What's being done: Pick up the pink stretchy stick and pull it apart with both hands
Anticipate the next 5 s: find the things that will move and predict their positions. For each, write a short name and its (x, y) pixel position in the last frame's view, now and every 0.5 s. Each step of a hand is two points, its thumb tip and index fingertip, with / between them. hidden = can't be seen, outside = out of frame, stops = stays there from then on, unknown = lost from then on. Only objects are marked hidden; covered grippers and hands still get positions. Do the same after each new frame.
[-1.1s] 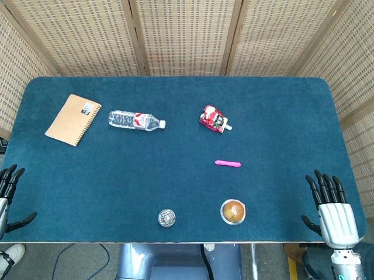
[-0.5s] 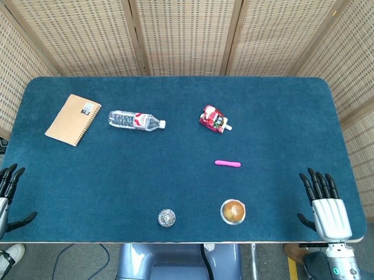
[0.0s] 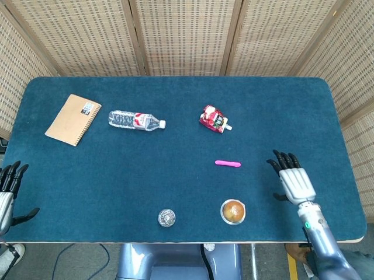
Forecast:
pink stretchy stick: (228, 163) (228, 163) (228, 163) (228, 163) (228, 164) (229, 165) (222, 163) (203, 159) (183, 157) (174, 159) (171, 162)
left robot hand: (39, 209)/(28, 165) (40, 205)/(30, 162) (40, 205)/(30, 162) (40, 205)/(29, 162) (40, 205)/(30, 162) (41, 205)/(31, 162) (43, 199)/(36, 157) (60, 179)/(60, 138) (99, 162)/(108, 129) (141, 164)/(150, 143) (160, 166)/(165, 152)
right robot hand: (273, 194)/(267, 161) (241, 179)/(236, 159) (236, 170)/(233, 158) (233, 168)/(231, 160) (231, 168)/(229, 162) (231, 167)/(229, 162) (225, 165)/(223, 160) (207, 162)/(205, 157) (186, 160)/(185, 155) (177, 162)/(176, 158) (173, 165)/(173, 160)

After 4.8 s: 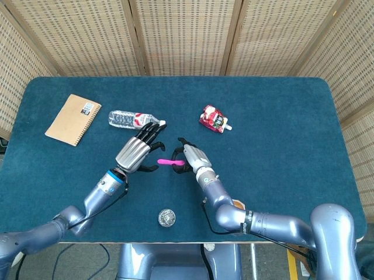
pink stretchy stick: (171, 162) (171, 162) (172, 162) (171, 161) (172, 160) (173, 160) (175, 161) (176, 161) (176, 156) (171, 150) (163, 143)
left robot hand: (158, 167)/(164, 150) (164, 164)/(166, 156) (166, 163)/(167, 157) (166, 163)/(166, 158) (165, 162)/(165, 157) (167, 160)/(167, 155) (168, 158)/(169, 154) (168, 157)/(169, 154) (160, 152)/(161, 148) (143, 143)/(144, 140) (116, 132)/(116, 129)
right robot hand: (174, 165)/(173, 160) (172, 165)/(172, 160) (173, 165)/(172, 160) (173, 164)/(173, 160) (175, 164)/(174, 159) (175, 164)/(175, 160) (175, 165)/(175, 160) (176, 165)/(175, 160) (180, 162)/(179, 157) (187, 158)/(186, 154) (197, 154)/(197, 149)

